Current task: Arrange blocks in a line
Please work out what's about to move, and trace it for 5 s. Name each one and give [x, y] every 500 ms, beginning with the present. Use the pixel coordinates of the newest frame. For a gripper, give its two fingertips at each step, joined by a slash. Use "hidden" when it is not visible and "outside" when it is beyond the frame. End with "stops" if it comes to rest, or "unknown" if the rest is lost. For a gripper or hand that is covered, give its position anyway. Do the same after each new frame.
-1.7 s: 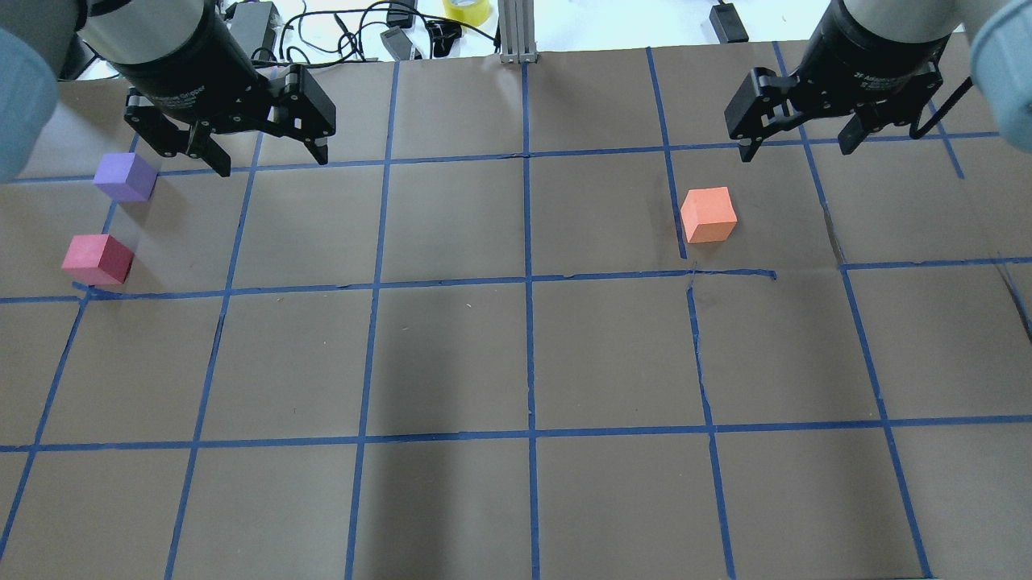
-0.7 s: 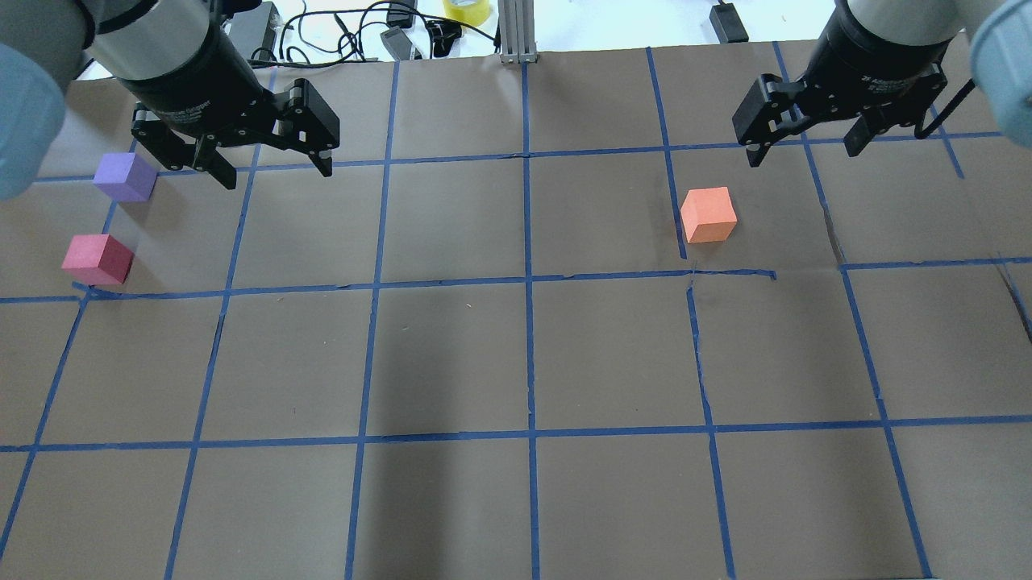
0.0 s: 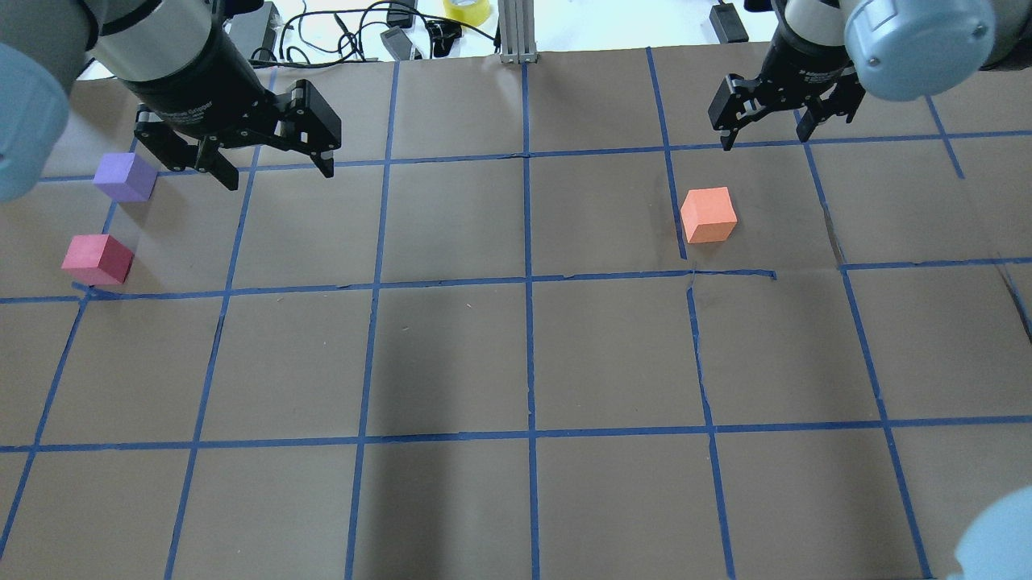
orange block: [708, 214] [708, 214] [708, 214] [708, 214] [675, 210] [627, 203] [572, 204] [513, 228] [507, 235] stops
robot's left gripper: [241, 183]/[327, 170] [239, 182]/[325, 170] [237, 182]/[325, 169] [238, 182]/[325, 169] [237, 182]/[324, 169] [237, 182]/[324, 169] [237, 182]/[324, 169] [237, 182]/[324, 169] [237, 182]/[324, 169] [237, 180]/[324, 167] [256, 159]/[337, 147]
robot's right gripper: [729, 144]/[799, 137] [699, 164]/[757, 158] [684, 193]/[738, 189] [682, 213]/[736, 210] [691, 213]/[724, 212] [665, 200]/[699, 199] [548, 200]/[582, 202] [500, 225]/[533, 228] [495, 231]/[528, 234] [489, 231]/[532, 235] [491, 208]/[549, 211]

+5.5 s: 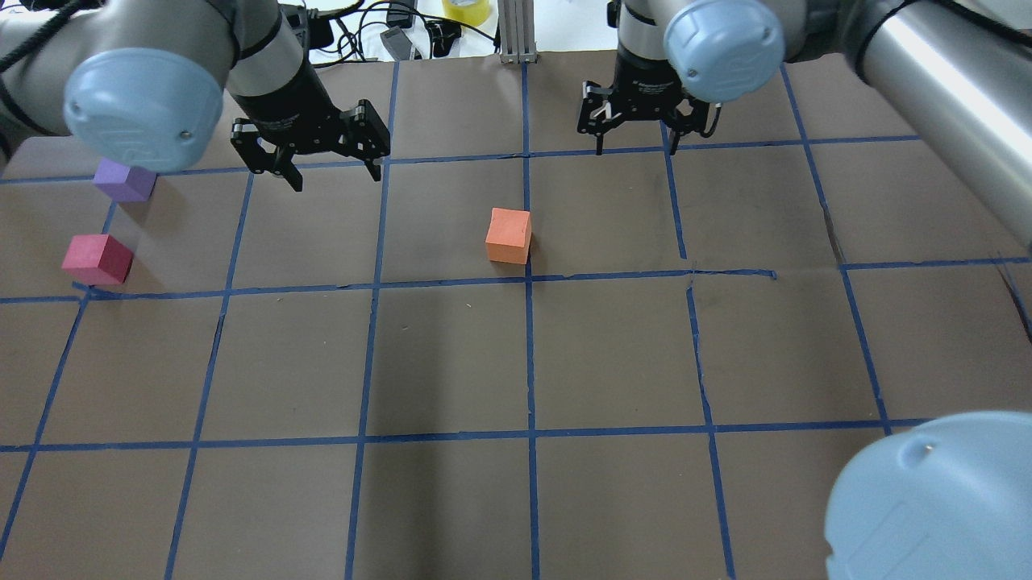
orange block: [508, 235] [508, 235] [508, 235] [506, 236] [504, 236] [495, 230] [416, 206] [276, 189] [157, 185] [97, 192] [84, 193]
robot's left gripper: [307, 185]/[378, 174] [413, 191]/[474, 183] [470, 208]/[526, 204] [483, 232]/[535, 232] [485, 238]/[530, 238] [489, 233]/[519, 232] [413, 201]/[445, 196] [253, 194]/[288, 187] [150, 189]/[185, 184] [85, 200]/[119, 196] [75, 196]/[107, 191]
robot's right gripper: [606, 149]/[672, 149] [665, 129]/[735, 129] [687, 120]/[760, 121] [709, 121]/[784, 127] [720, 126]/[799, 130] [725, 123]/[805, 127] [729, 120]/[811, 124] stops

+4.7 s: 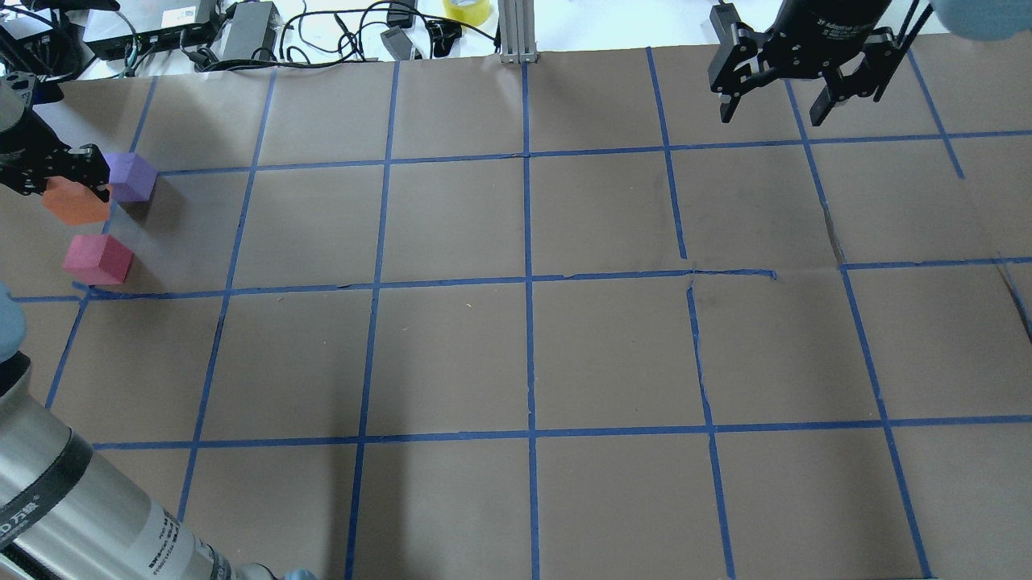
orange block: [74, 198] [88, 192] [93, 195] [96, 199] [101, 205] [113, 216] stops
robot's left gripper: [70, 202]/[104, 197] [86, 195]/[116, 191] [90, 199]/[120, 197] [91, 200]/[120, 199] [93, 204]/[122, 204] [109, 218]/[137, 218] stops

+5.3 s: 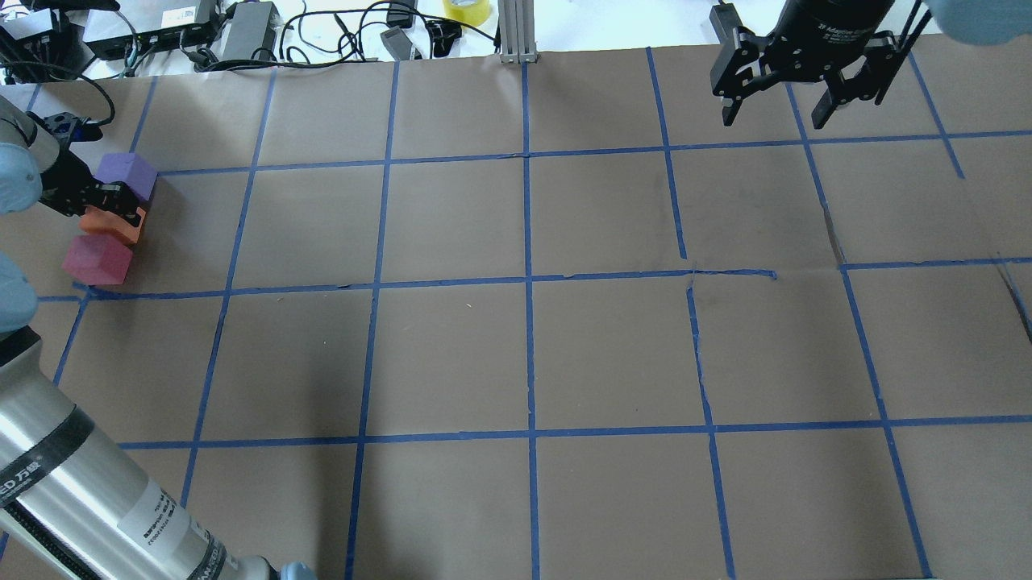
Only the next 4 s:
robot's left gripper: [108, 222]/[135, 221] [108, 223]/[137, 223] [76, 209]/[126, 210] [6, 173]/[64, 172] [21, 176]/[85, 166] [119, 170]/[193, 147] [219, 160]/[303, 138] [189, 178]/[281, 162] [205, 175]/[294, 159]

